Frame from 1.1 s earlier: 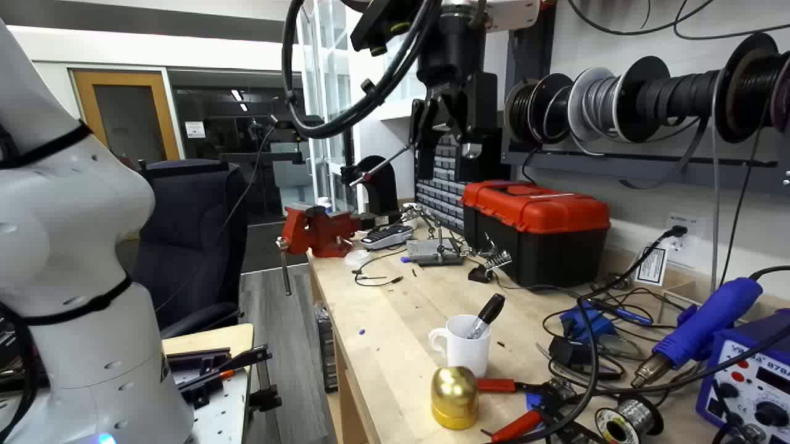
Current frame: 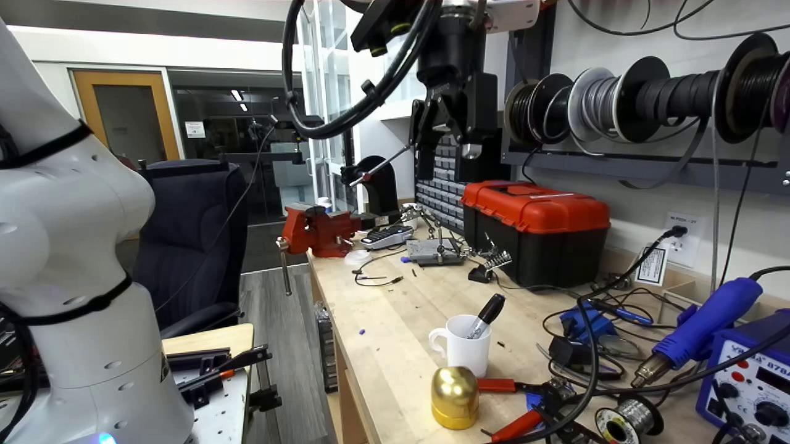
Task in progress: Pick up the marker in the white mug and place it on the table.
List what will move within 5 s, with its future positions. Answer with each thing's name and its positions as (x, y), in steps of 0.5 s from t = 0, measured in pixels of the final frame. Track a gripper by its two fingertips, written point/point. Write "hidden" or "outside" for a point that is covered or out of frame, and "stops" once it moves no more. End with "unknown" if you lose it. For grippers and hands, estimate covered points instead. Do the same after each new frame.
gripper: (464, 183)/(427, 181) (471, 187)/(433, 185) (501, 197)/(458, 191) (512, 233)/(469, 219) (508, 262)/(467, 243) (506, 283)/(466, 261) (505, 291)/(466, 267) (512, 298)/(471, 275) (516, 318)/(474, 293) (512, 331)/(471, 304) (502, 330)/(481, 316)

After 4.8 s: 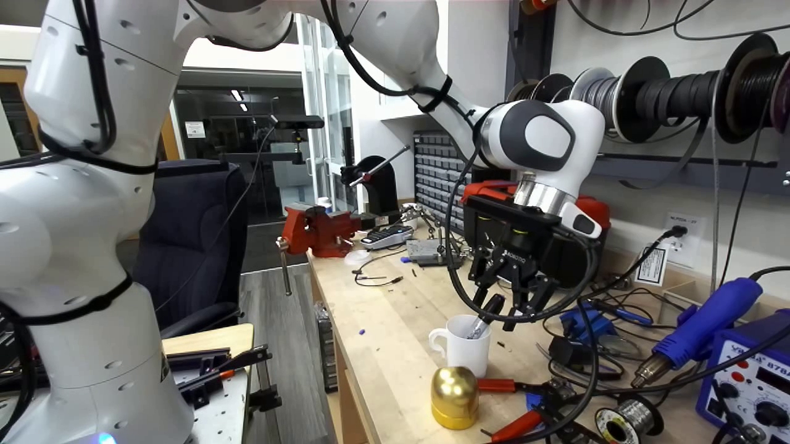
grey marker with black cap: (479, 328) (485, 331) (485, 331) (484, 316) (481, 281) (457, 246) (449, 234) (461, 260) (441, 277) (420, 298) (396, 307)
gripper: (506, 331)/(476, 311) (497, 326)/(489, 321) (497, 326)/(489, 321) (497, 313)/(489, 309) (496, 272)/(488, 268) (474, 225)/(467, 222) (457, 223)/(450, 220) (474, 252)/(466, 249) (461, 271)/(454, 268) (431, 289)/(425, 284) (422, 309)/(407, 294)

